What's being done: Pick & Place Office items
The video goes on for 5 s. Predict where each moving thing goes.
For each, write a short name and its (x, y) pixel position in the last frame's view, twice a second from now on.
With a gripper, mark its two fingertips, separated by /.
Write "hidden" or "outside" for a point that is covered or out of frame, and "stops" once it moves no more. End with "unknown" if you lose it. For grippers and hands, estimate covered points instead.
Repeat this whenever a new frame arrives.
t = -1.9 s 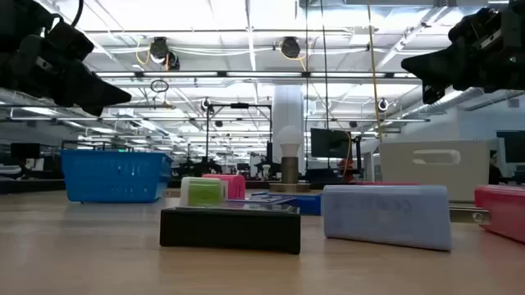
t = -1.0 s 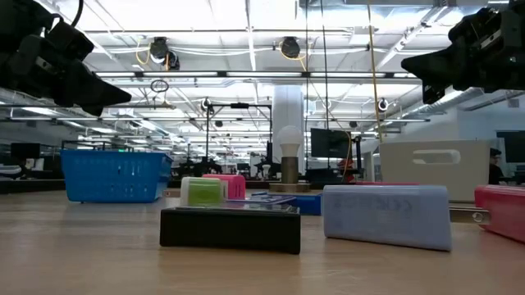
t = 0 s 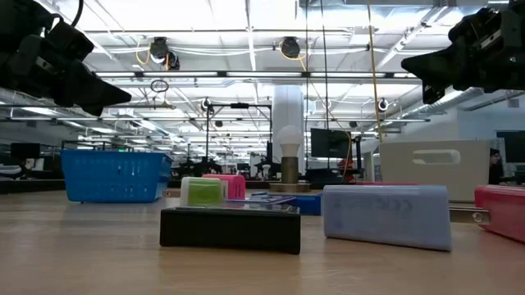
robot's left gripper: (130, 98)/(129, 97) (130, 98)/(129, 97) (134, 81)/(133, 80) (139, 85)/(138, 83) (133, 103)/(133, 102) (134, 103)/(133, 103) (133, 103)/(133, 103) (129, 102)/(129, 102) (133, 102)/(133, 102) (136, 94)/(136, 94) (136, 96)/(135, 95)
robot's right gripper: (408, 70)/(408, 70) (408, 70)/(408, 70) (408, 70)/(408, 70) (408, 69)/(408, 69) (409, 64)/(409, 64) (409, 64)/(409, 64) (404, 57)/(404, 57) (402, 48)/(402, 48) (396, 56)/(395, 57) (375, 53)/(372, 61) (370, 70)/(364, 74)

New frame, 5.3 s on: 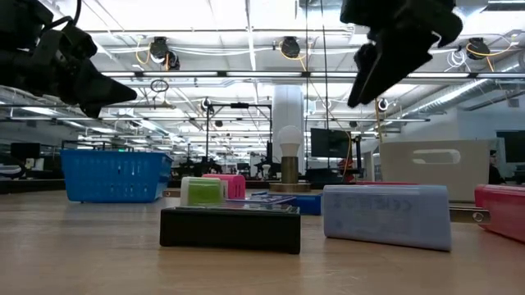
red plug charger: (385, 197) (385, 197) (385, 197) (383, 195) (364, 118) (372, 45) (397, 54) (410, 94) (418, 133) (422, 157) hidden
robot's left gripper: (136, 95)/(135, 94) (135, 97)/(135, 96) (134, 100)/(134, 99) (134, 100)/(134, 99) (135, 99)/(134, 98) (135, 100)/(134, 99) (138, 86)/(137, 85) (139, 80)/(138, 79) stops
robot's right gripper: (368, 92)/(358, 95) (385, 141)/(368, 139) (382, 176)/(368, 169) (380, 179)/(370, 176) (363, 111)/(356, 118) outside/(363, 18) (403, 32)/(392, 46) (405, 46)/(397, 57) (407, 121)/(408, 121) (404, 146)/(404, 145) (410, 167)/(409, 163)

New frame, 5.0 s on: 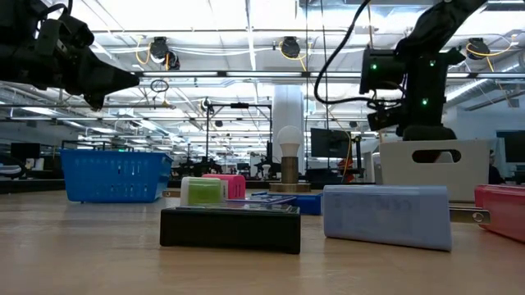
robot's left gripper: (139, 81)/(138, 80) (139, 81)/(138, 79) (138, 80)/(137, 78) (136, 75)/(135, 74) (133, 89)/(133, 89) (129, 88)/(129, 87) (132, 91)/(132, 90) (132, 92)/(132, 91) (135, 93)/(134, 92) (138, 80)/(137, 79) (137, 76)/(137, 75)
robot's right gripper: (410, 167)/(409, 163) (408, 173)/(406, 169) (398, 150)/(399, 147) (376, 73)/(375, 82) (381, 62)/(380, 64) (387, 44)/(387, 44) (389, 43)/(389, 43) (395, 41)/(395, 41) (400, 28)/(400, 28) (405, 39)/(405, 39) (412, 60)/(412, 60)

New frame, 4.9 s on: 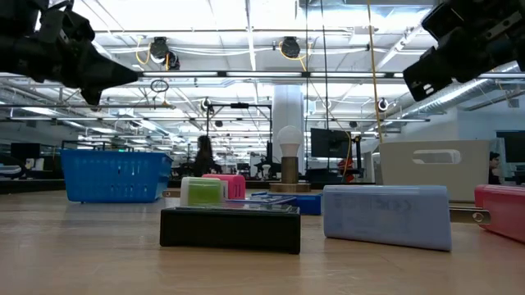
robot's left gripper: (137, 77)/(137, 75) (134, 74)/(133, 73) (136, 77)/(136, 76) (136, 80)/(135, 78) (130, 80)/(129, 78) stops
robot's right gripper: (410, 57)/(410, 57) (420, 64)/(420, 64) (428, 60)/(428, 60) (447, 65)/(436, 70) outside/(510, 83) outside outside outside outside outside outside/(520, 175)

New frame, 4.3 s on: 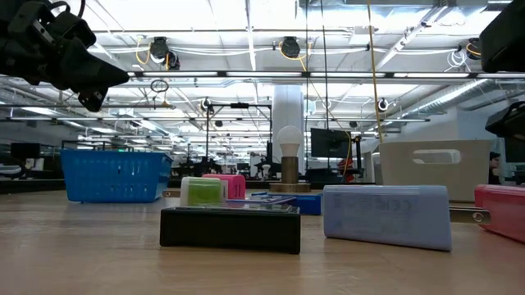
small pale pink charger: hidden hidden hidden (439, 20) (421, 56) (418, 84) (403, 63) (391, 112) hidden hidden hidden
robot's left gripper: (128, 78)/(127, 76) (128, 78)/(127, 77) (128, 78)/(127, 77) (131, 80)/(130, 79) (133, 84)/(133, 82) (131, 91)/(131, 90) stops
robot's right gripper: outside outside (515, 118)/(489, 124) outside (427, 50)/(418, 60) (426, 76)/(418, 83) (413, 43)/(407, 51) (389, 104)/(391, 106) (395, 133)/(398, 132) (392, 151)/(395, 149) (393, 162)/(395, 159)

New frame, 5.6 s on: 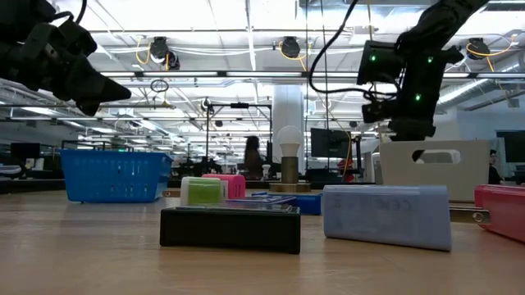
robot's left gripper: (130, 95)/(129, 94) (129, 97)/(128, 96) (129, 98)/(129, 97) (129, 99)/(128, 98) (132, 93)/(131, 92) (183, 92)/(183, 91) (285, 103)/(283, 92) (304, 167)/(302, 167) (285, 194)/(283, 203) (283, 195)/(282, 200) (280, 204)/(279, 207)
robot's right gripper: (397, 159)/(398, 157) (382, 75)/(382, 81) (400, 53)/(399, 54) (402, 66)/(402, 66) (404, 70)/(404, 70) (401, 66)/(401, 66) (400, 75)/(400, 75) stops

